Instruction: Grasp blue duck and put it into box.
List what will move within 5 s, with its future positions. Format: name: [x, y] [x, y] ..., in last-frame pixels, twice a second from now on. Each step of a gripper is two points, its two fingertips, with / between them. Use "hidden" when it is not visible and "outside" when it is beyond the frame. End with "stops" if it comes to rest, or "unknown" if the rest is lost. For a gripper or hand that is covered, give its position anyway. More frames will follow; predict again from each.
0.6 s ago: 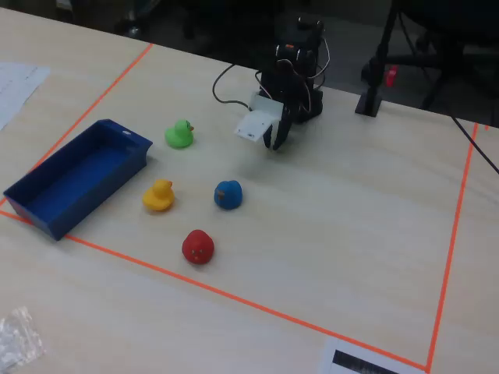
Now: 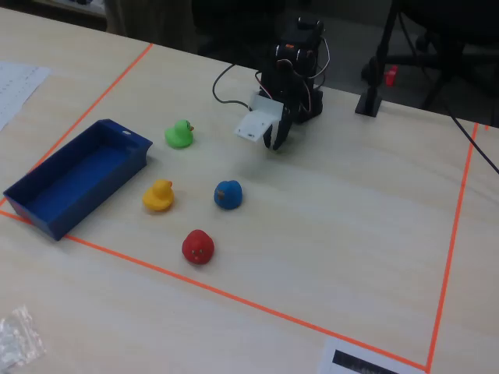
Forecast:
blue rubber duck: [228, 195] [228, 195] [228, 195] [228, 195] [225, 193] [207, 184] [100, 148] [58, 170] [56, 187] stops
black robot gripper: [268, 148]/[275, 150] [248, 157]/[263, 162] [227, 166]/[250, 174] [211, 176]/[241, 186] [210, 186]/[237, 194] [196, 181]/[209, 187] [90, 142]/[96, 149] [58, 154]/[66, 170] [137, 158]/[145, 171] [259, 146]/[265, 146] [275, 149]/[281, 151]

